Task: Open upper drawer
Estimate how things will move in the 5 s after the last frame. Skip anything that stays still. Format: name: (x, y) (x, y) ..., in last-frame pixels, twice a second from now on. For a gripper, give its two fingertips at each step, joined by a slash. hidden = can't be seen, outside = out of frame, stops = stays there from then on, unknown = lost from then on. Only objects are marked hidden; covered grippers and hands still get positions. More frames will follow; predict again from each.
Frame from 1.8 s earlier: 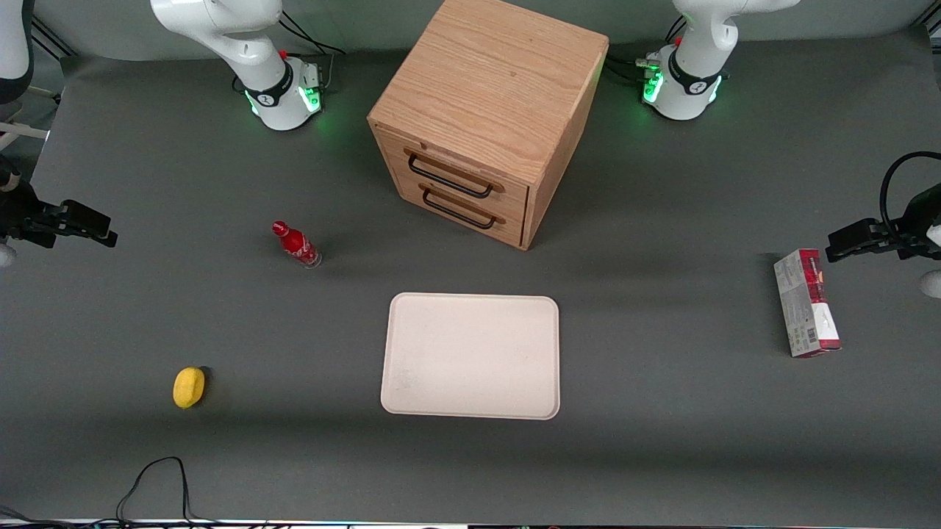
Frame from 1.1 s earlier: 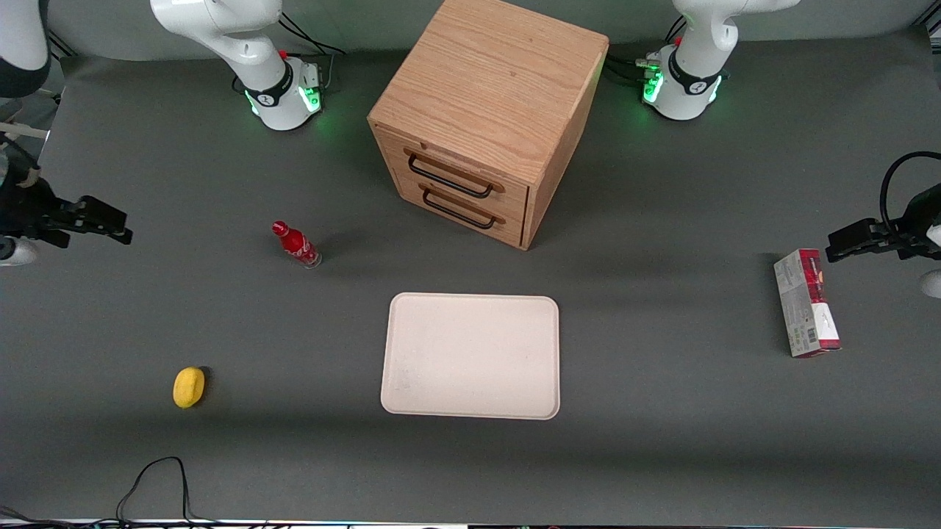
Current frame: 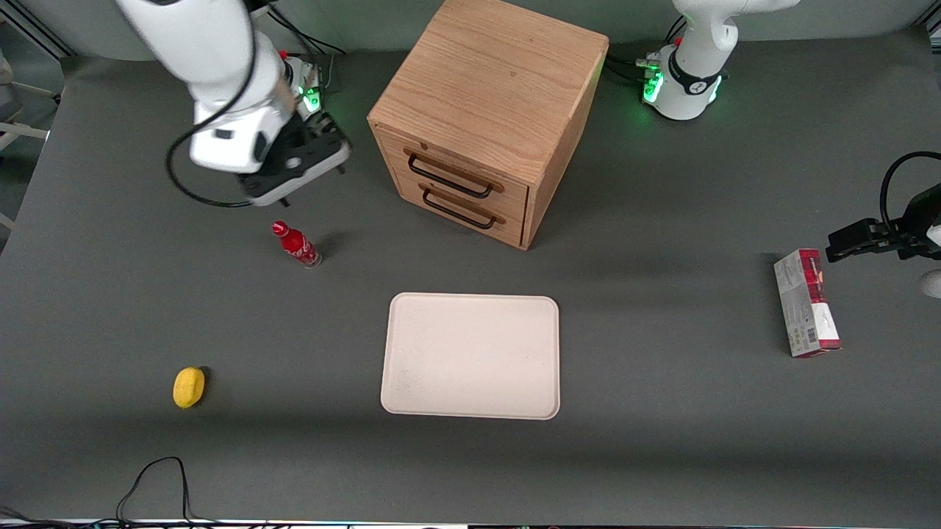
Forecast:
wooden upper drawer with black handle: (479, 121) (479, 121) (479, 121) (479, 121) (479, 121) (479, 121) (479, 121) (479, 121) (479, 121) (479, 121) (470, 139)
gripper: (291, 201)/(342, 170) (379, 185)/(416, 149) (399, 195)/(426, 151) (412, 191)/(437, 148) (421, 187)/(445, 143) (424, 199)/(447, 156) (424, 206)/(447, 165) (423, 212)/(445, 172) (425, 220)/(447, 181) (427, 224)/(449, 185) (413, 240)/(437, 201)

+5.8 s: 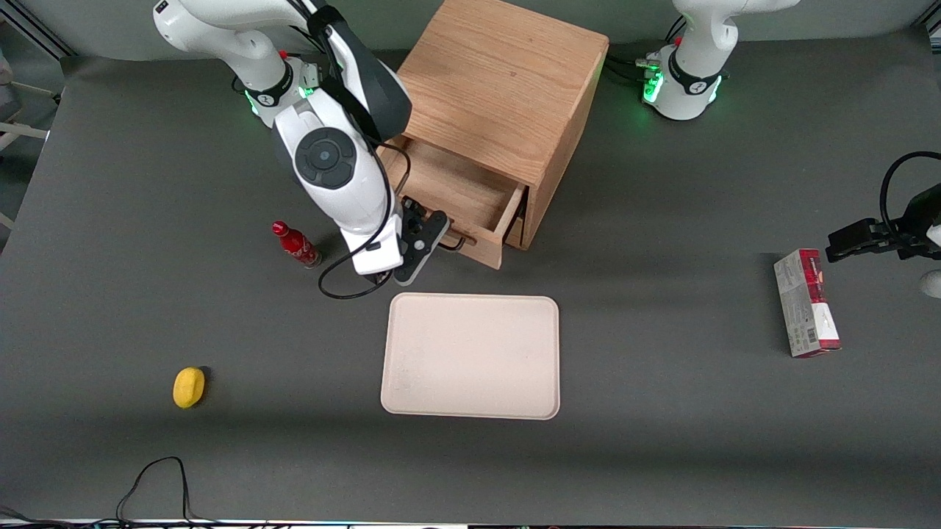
wooden upper drawer with black handle: (456, 168) (449, 180) (441, 194) (431, 211) (424, 223) stops
gripper: (390, 274)/(416, 235) (387, 287)/(415, 248) (375, 308)/(405, 269) (360, 327)/(392, 290) (349, 342)/(383, 304) (343, 350)/(375, 311) (343, 347)/(375, 307) (310, 334)/(348, 291) (189, 294)/(247, 261) (101, 269)/(165, 254) (64, 250)/(123, 242)

